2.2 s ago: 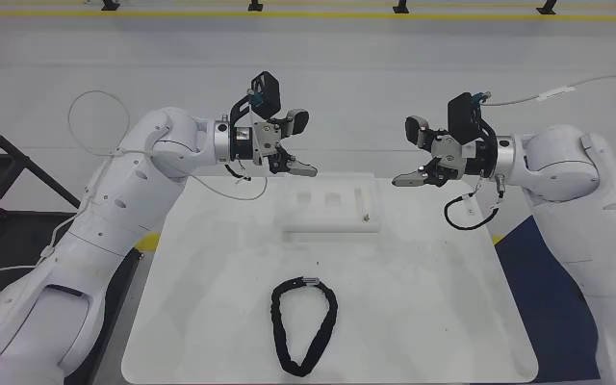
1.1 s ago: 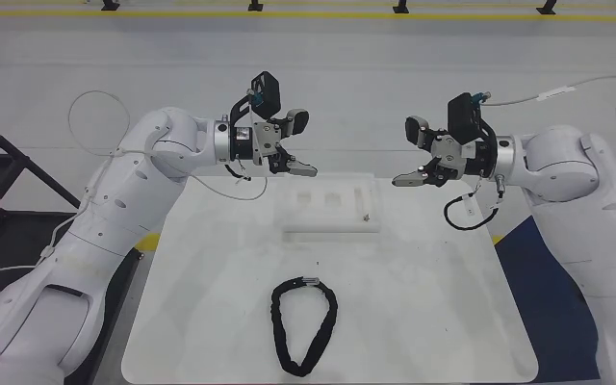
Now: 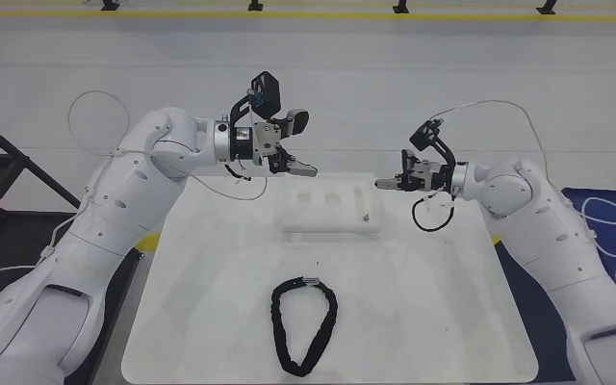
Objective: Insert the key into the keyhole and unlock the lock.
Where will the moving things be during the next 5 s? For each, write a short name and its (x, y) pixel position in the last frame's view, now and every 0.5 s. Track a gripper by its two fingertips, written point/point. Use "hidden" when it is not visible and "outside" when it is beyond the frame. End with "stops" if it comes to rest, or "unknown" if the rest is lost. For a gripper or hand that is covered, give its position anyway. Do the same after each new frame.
robot's right gripper: (375, 186)/(397, 159) (364, 181)/(393, 167) (349, 203)/(383, 192) (344, 209)/(378, 201) (344, 209)/(378, 201) (344, 211)/(378, 204) (341, 218)/(379, 212) (337, 218)/(379, 215) (348, 216)/(371, 216) (359, 219)/(367, 219) (365, 217)/(366, 217)

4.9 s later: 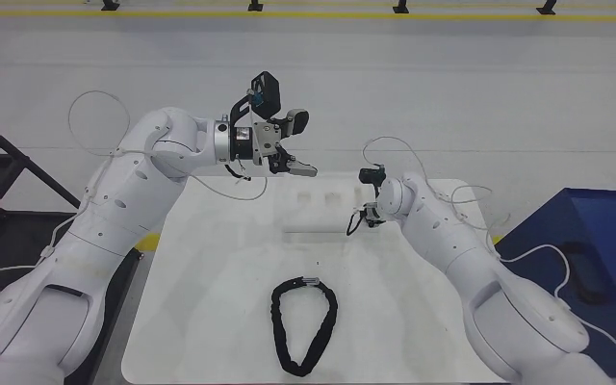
small silver key: (366, 218) (359, 213) (353, 209) (356, 203) (371, 194) (387, 185) (393, 182) stops
robot's left gripper: (308, 118)/(316, 176) (308, 118)/(316, 176) (308, 118)/(316, 176) (308, 118)/(316, 176) (308, 118)/(316, 176) (308, 118)/(316, 176) (308, 118)/(316, 176) (304, 167)/(311, 221) (309, 213)/(310, 266) (310, 220)/(309, 274) (310, 232)/(309, 285)
robot's right gripper: (365, 219)/(365, 219) (362, 212)/(363, 212) (353, 203)/(354, 203) (354, 202)/(355, 201) (379, 184)/(379, 183) (396, 183)/(396, 183) stops

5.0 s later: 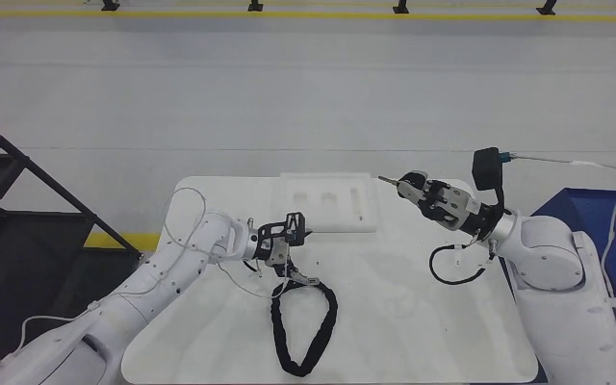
small silver key: (393, 182) (393, 182) (393, 182) (393, 182) (393, 182) (378, 209) (375, 218) (376, 224) (381, 226) (375, 235) (370, 235)
black chain lock: (303, 324) (303, 324) (303, 324) (303, 324) (304, 312) (314, 275) (323, 251) (329, 241) (332, 241) (337, 242) (338, 246)
robot's left gripper: (310, 232)/(309, 285) (306, 255)/(300, 308) (310, 262)/(302, 306) (312, 282)/(311, 283) (317, 263)/(316, 265) (325, 236)/(325, 238) (336, 217)/(336, 219) (335, 214)/(335, 217) (340, 214)/(340, 216) (349, 221)/(349, 223) (350, 227)/(351, 229)
robot's right gripper: (396, 183)/(396, 183) (396, 183)/(396, 183) (396, 183)/(396, 183) (396, 183)/(396, 183) (396, 183)/(396, 183) (380, 210)/(380, 210) (375, 224)/(375, 224) (376, 223)/(376, 223) (385, 224)/(385, 223) (375, 238)/(375, 238) (372, 234)/(373, 233)

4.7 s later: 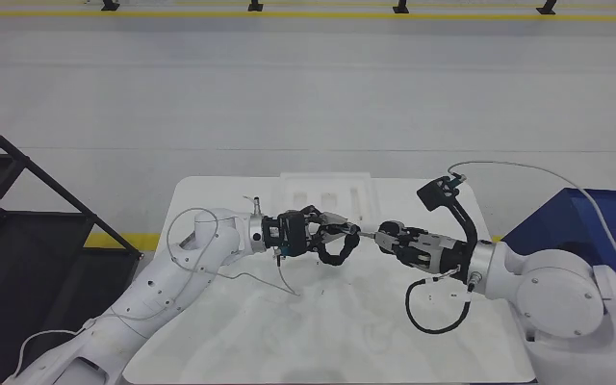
small silver key: (372, 236) (370, 235) (369, 236) (368, 236) (367, 236) (363, 234) (359, 231) (354, 234) (355, 239) (356, 245) (356, 249)
black chain lock: (338, 243) (339, 248) (339, 249) (338, 251) (338, 253) (336, 254) (326, 254) (321, 260) (320, 263) (319, 266) (319, 269)
robot's left gripper: (349, 224)/(349, 226) (351, 228)/(351, 230) (352, 227)/(352, 230) (353, 229)/(353, 231) (356, 231)/(356, 233) (354, 231)/(354, 234) (342, 228)/(342, 231) (338, 231)/(338, 234) (338, 238)/(338, 241) (339, 243)/(339, 245) (340, 246)/(340, 248)
robot's right gripper: (373, 235)/(374, 235) (371, 235)/(372, 235) (370, 236)/(371, 236) (371, 234)/(371, 234) (368, 236)/(368, 236) (356, 236)/(374, 229) (358, 291)/(384, 232) (365, 289)/(388, 227) (367, 297)/(383, 227) (362, 293)/(368, 218) (354, 259)/(356, 239)

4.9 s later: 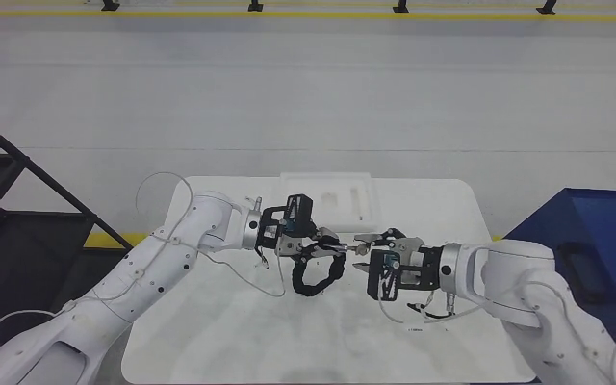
small silver key: (356, 249) (357, 249) (357, 248) (350, 249) (338, 257) (327, 268) stops
black chain lock: (319, 269) (320, 270) (323, 273) (321, 276) (316, 279) stops
robot's left gripper: (340, 246)/(340, 248) (340, 247)/(340, 249) (341, 247)/(341, 249) (332, 244)/(332, 246) (319, 259)/(319, 261) (313, 257)/(313, 274) (319, 216)/(319, 269) (306, 159)/(310, 214) (298, 112)/(305, 169) stops
robot's right gripper: (354, 267)/(357, 234) (351, 251)/(351, 250) (352, 249)/(353, 245) (352, 281)/(370, 218) (351, 285)/(369, 222) (351, 283)/(367, 223) (353, 275)/(364, 218) (361, 227)/(369, 172) (363, 188)/(371, 131) (367, 180)/(375, 123) (367, 180)/(375, 123)

